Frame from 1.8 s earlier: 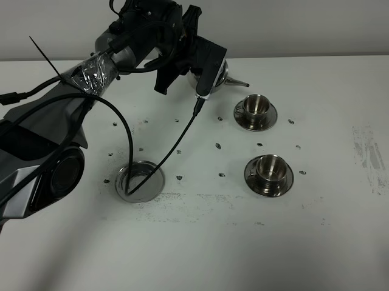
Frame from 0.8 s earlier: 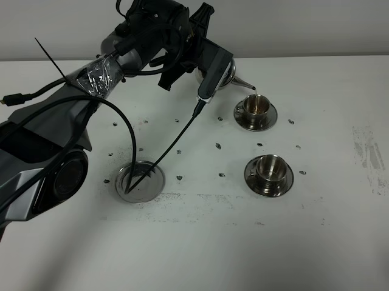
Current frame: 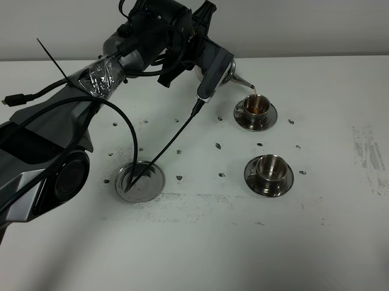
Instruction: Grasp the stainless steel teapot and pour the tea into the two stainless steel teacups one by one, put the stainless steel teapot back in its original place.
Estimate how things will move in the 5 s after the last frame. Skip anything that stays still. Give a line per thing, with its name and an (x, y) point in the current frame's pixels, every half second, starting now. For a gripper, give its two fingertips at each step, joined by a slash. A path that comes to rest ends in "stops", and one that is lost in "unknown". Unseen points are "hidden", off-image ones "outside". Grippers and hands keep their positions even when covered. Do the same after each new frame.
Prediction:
black robot gripper: (192, 55)/(191, 60) (193, 52)/(192, 58) (193, 50)/(193, 55) (193, 49)/(193, 54) (194, 48)/(193, 53) (194, 47)/(193, 52) (194, 47)/(193, 52) (194, 47)/(193, 52) (194, 47)/(194, 52) (192, 58)/(193, 63) (188, 73)/(191, 78)

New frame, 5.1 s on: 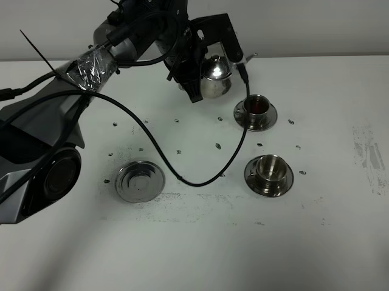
stainless steel teapot: (212, 74) (206, 79) (205, 95) (206, 87) (222, 75) (233, 59) (229, 43) (196, 89) (178, 120) (194, 128) (206, 135)
black robot gripper: (187, 76)/(190, 81) (186, 90)/(191, 94) (185, 105)/(191, 109) (186, 97)/(191, 101) (200, 87)/(206, 91) (209, 73)/(215, 77) (203, 59)/(209, 63) (168, 103)/(174, 107) (147, 128)/(152, 134) (162, 127)/(165, 133) (176, 127)/(176, 134)

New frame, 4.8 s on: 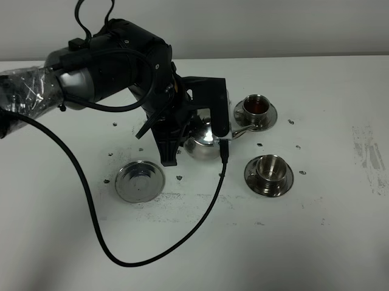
stainless steel teapot: (205, 135) (208, 135) (211, 136) (214, 136) (215, 132) (217, 128) (219, 126) (221, 126) (222, 125) (223, 123) (224, 121)
black robot gripper: (174, 128)/(175, 135) (178, 126)/(179, 133) (183, 124)/(182, 131) (187, 121)/(185, 128) (190, 115)/(188, 122) (193, 109)/(191, 116) (196, 106)/(194, 113) (199, 105)/(196, 112) (200, 104)/(197, 111) (201, 102)/(199, 109) (202, 100)/(200, 107)

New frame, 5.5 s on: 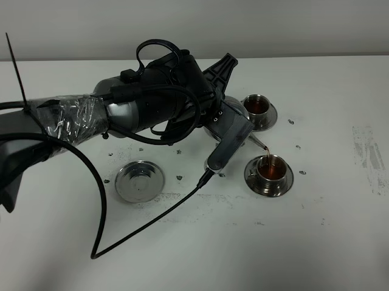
stainless steel teapot: (225, 119) (226, 117) (227, 115) (228, 113) (229, 112) (229, 112) (230, 112) (232, 113) (232, 113) (232, 111) (232, 104)
black robot gripper: (204, 98)/(202, 104) (206, 95)/(203, 102) (207, 93)/(205, 100) (209, 91)/(207, 98) (210, 91)/(207, 97) (210, 90)/(208, 97) (211, 90)/(209, 97) (214, 91)/(211, 98) (214, 91)/(211, 98) (212, 91)/(210, 98) (203, 91)/(202, 99)

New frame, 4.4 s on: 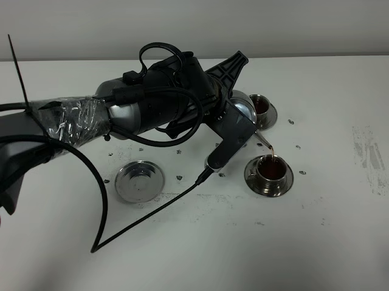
stainless steel teapot: (232, 113) (232, 105) (225, 114) (210, 141) (204, 154) (205, 154) (189, 130) (151, 140) (136, 163) (137, 170) (139, 169)
black robot gripper: (214, 91)/(211, 98) (205, 91)/(204, 98) (193, 113)/(195, 120) (180, 154)/(185, 160) (176, 168)/(182, 174) (179, 167)/(185, 172) (160, 147)/(167, 152) (124, 160)/(131, 165) (112, 184)/(119, 188) (115, 191)/(122, 194) (119, 190)/(125, 194)

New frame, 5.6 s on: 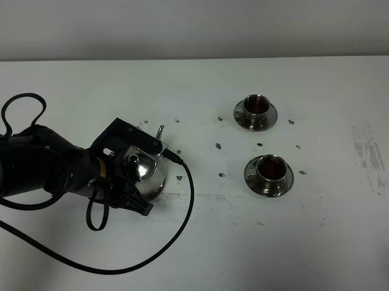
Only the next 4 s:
black robot gripper: (122, 190)/(128, 193) (121, 190)/(128, 194) (121, 190)/(128, 194) (119, 187)/(133, 194) (115, 179)/(136, 190) (112, 168)/(135, 184) (52, 163)/(73, 185) outside outside

